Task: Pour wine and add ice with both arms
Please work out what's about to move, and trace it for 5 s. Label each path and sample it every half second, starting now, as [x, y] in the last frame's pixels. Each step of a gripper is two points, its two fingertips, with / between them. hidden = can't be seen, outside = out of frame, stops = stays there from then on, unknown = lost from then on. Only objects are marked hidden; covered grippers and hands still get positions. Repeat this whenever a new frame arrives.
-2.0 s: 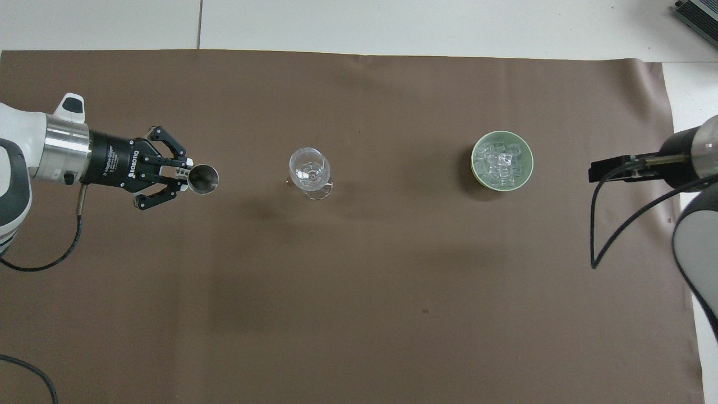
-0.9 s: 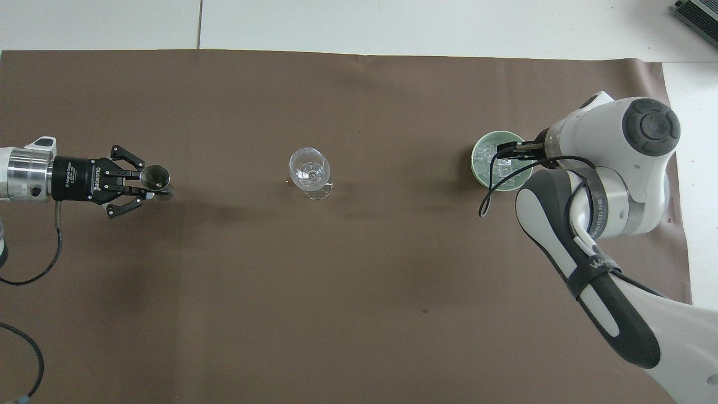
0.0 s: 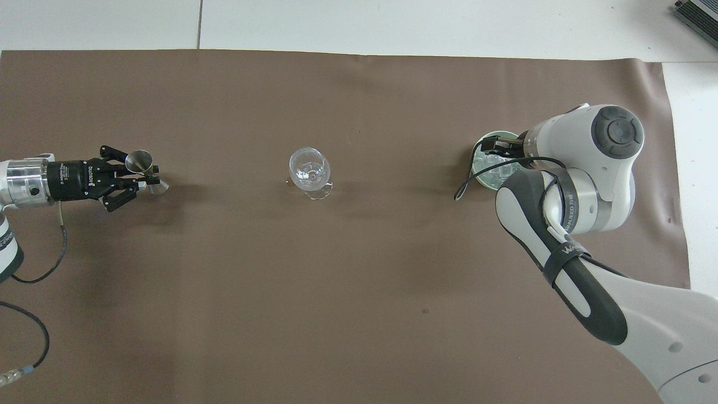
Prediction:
robot's left gripper: [156, 170]/[157, 178] [158, 167]/[159, 175] [162, 172]/[163, 181] [163, 174]/[164, 182] [163, 174]/[164, 183] [164, 175]/[165, 184] [161, 173]/[163, 185] [158, 169]/[162, 191] [143, 163]/[149, 201] [117, 163]/[121, 202] [85, 149]/[86, 191]
robot's right gripper: [525, 158]/[487, 150] [513, 159]/[485, 152] [508, 161]/[489, 156] [503, 160]/[493, 157] [505, 155]/[495, 153] [477, 129]/[465, 127] [398, 147]/[386, 144] [355, 144]/[343, 139] [334, 146]/[321, 142] [315, 153]/[302, 148] [311, 161]/[298, 156]

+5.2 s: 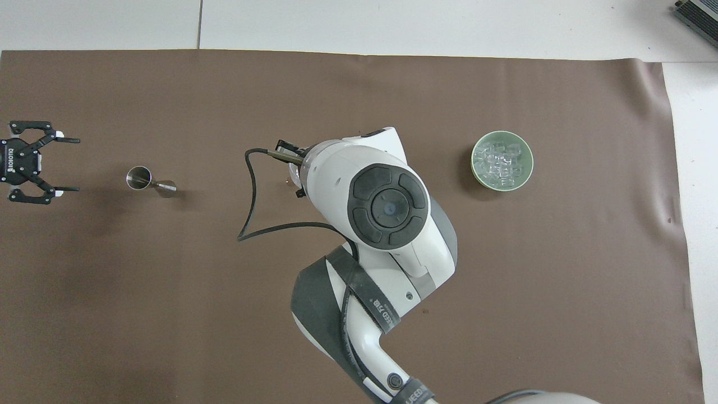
robot's left gripper: [74, 142]/[74, 185] [63, 129]/[52, 174] [58, 123]/[31, 165] [58, 117]/[19, 150] [64, 129]/[12, 147] [77, 156]/[16, 156] [75, 162]/[14, 161] [77, 199]/[13, 195] [72, 206]/[7, 203] [83, 207]/[19, 203] [77, 206]/[12, 203]
robot's right gripper: [313, 161]/[301, 156] [318, 160]/[305, 154] [317, 164]/[305, 159] [314, 165]/[303, 161] [315, 166]/[302, 161] [316, 166]/[300, 160] [315, 159]/[299, 153] [380, 147]/[356, 142] [503, 156]/[460, 157] [589, 166]/[529, 167] [712, 188]/[650, 193]

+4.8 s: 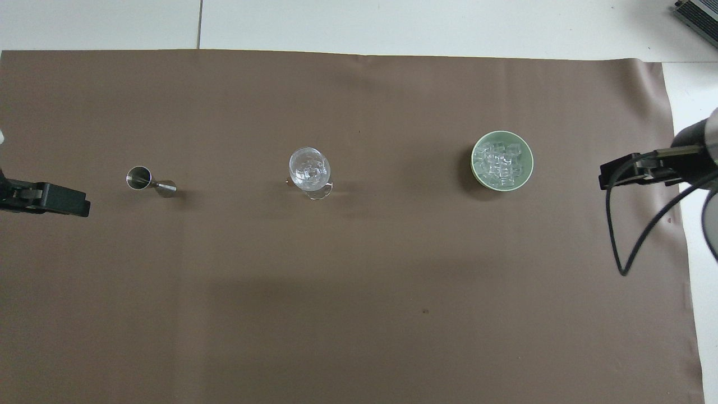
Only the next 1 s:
robot's right gripper: [662, 178]/[601, 181] outside/[670, 206] outside/[672, 218]

